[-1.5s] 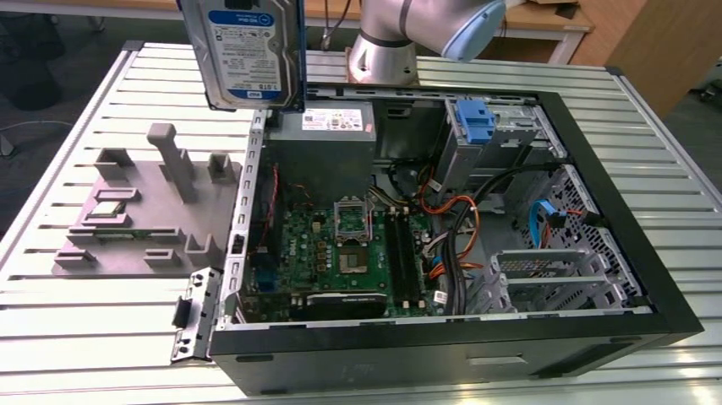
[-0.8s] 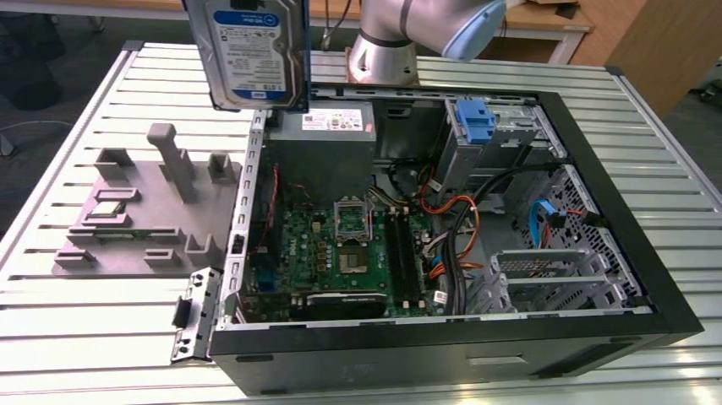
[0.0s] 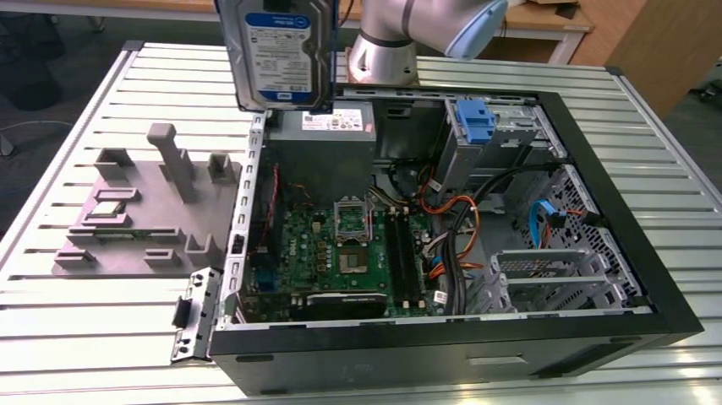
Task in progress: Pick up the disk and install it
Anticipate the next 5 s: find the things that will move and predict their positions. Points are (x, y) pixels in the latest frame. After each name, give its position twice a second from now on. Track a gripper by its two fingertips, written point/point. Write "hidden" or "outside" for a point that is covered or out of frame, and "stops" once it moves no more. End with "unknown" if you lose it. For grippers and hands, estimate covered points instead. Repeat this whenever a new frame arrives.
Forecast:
hard disk in blue caddy: (281, 49) (299, 51) (318, 52) (336, 53) (355, 54) (367, 54) (367, 54) (367, 56) (368, 58) (368, 66) (368, 74)
black robot gripper: outside outside outside outside (369, 16)/(368, 8) (373, 16)/(372, 8) (373, 17)/(372, 9) (374, 19)/(373, 11) (375, 23)/(373, 13) (375, 32)/(374, 22) (376, 42)/(375, 31)

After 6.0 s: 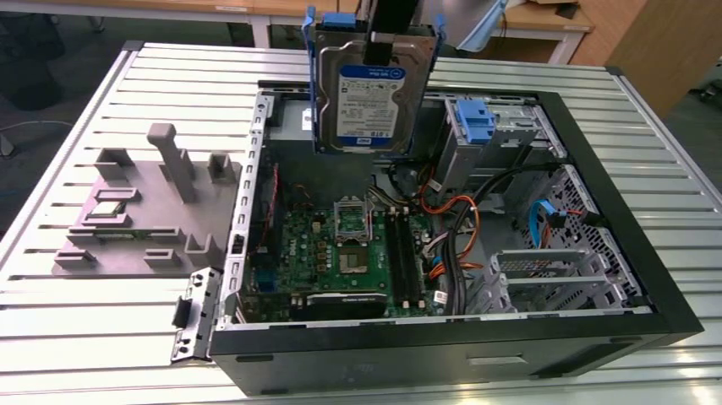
hard disk in blue caddy: (369, 90) (375, 93) (381, 97) (387, 100) (393, 104) (399, 108) (400, 110) (401, 108) (402, 105) (403, 108) (404, 111)
black robot gripper: (377, 61)/(376, 49) (383, 65)/(382, 53) (389, 69)/(388, 57) (396, 74)/(394, 61) (402, 78)/(400, 66) (409, 82)/(407, 70) (411, 84)/(409, 71) (412, 82)/(410, 70) (412, 79)/(410, 66) (413, 83)/(411, 70) (414, 87)/(412, 74)

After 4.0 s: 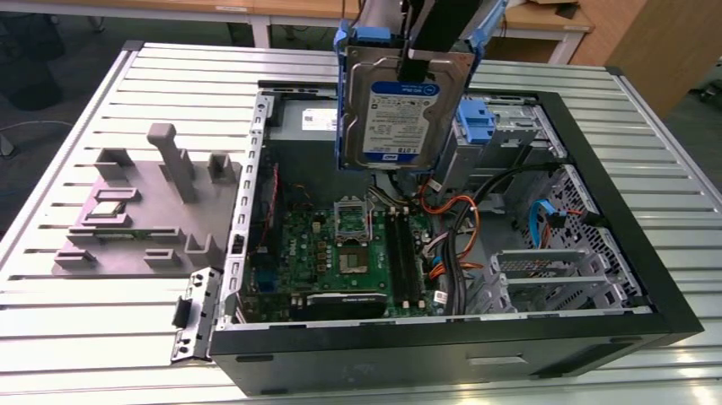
hard disk in blue caddy: (402, 105) (403, 108) (404, 111) (404, 117) (405, 120) (406, 120) (406, 121) (407, 123) stops
black robot gripper: (412, 79)/(410, 66) (413, 83)/(411, 70) (414, 87)/(412, 74) (416, 92)/(413, 79) (416, 96)/(414, 82) (417, 96)/(415, 82) (418, 97)/(415, 83) (419, 98)/(416, 85) (419, 100)/(416, 87) stops

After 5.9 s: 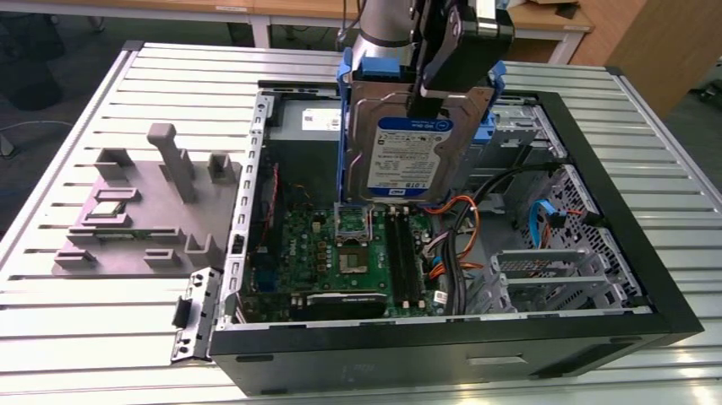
hard disk in blue caddy: (410, 137) (410, 138) (410, 138) (410, 138) (411, 143) (412, 148) (413, 153) (414, 158) (415, 162) (416, 167) (427, 168)
black robot gripper: (423, 115)/(420, 100) (423, 115)/(420, 100) (423, 115)/(420, 101) (423, 116)/(420, 101) (424, 121)/(421, 106) (426, 126)/(422, 111) (427, 131)/(424, 116) (428, 136)/(425, 121) (429, 141)/(426, 125) (431, 146)/(427, 130) (443, 148)/(439, 131)

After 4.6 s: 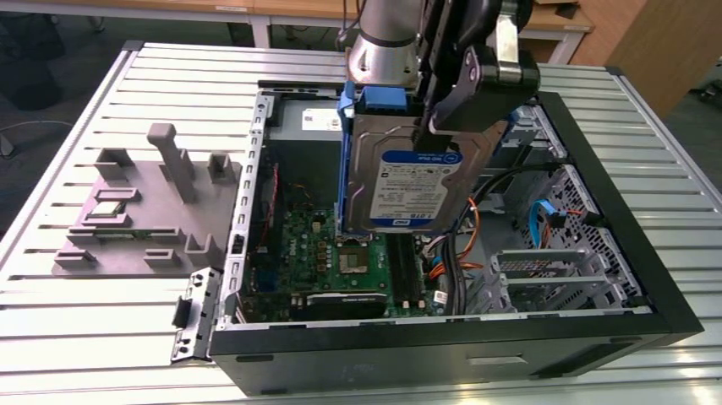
hard disk in blue caddy: (416, 168) (430, 168) (441, 169) (451, 169) (455, 169) (460, 169) (461, 168) (461, 167) (466, 167) (474, 167) (482, 167)
black robot gripper: (431, 147)/(428, 130) (446, 148)/(441, 131) (458, 149)/(452, 132) (468, 149)/(463, 133) (473, 150)/(467, 133) (478, 149)/(472, 133) (479, 148)/(474, 131) (479, 147)/(474, 130) (485, 146)/(479, 130) (493, 147)/(487, 130) (502, 147)/(495, 130)

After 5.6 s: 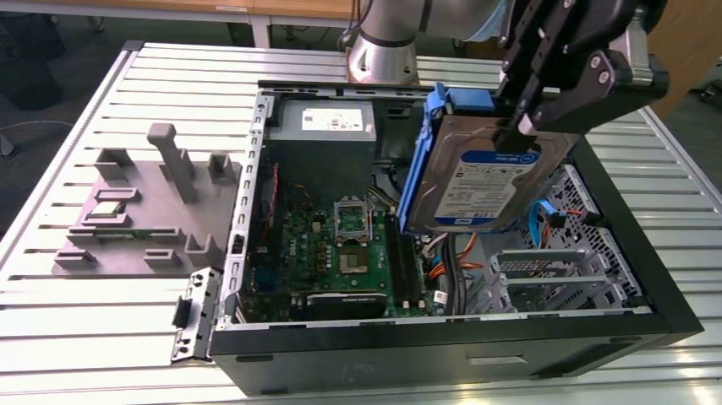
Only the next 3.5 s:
hard disk in blue caddy: (492, 168) (498, 168) (504, 169) (510, 170) (515, 174) (520, 179) (525, 184) (530, 188)
black robot gripper: (512, 147)/(505, 130) (519, 148)/(512, 131) (526, 149)/(519, 132) (534, 150)/(526, 133) (540, 155)/(532, 138) (546, 160)/(538, 142) (552, 165)/(543, 147) (558, 170)/(549, 152)

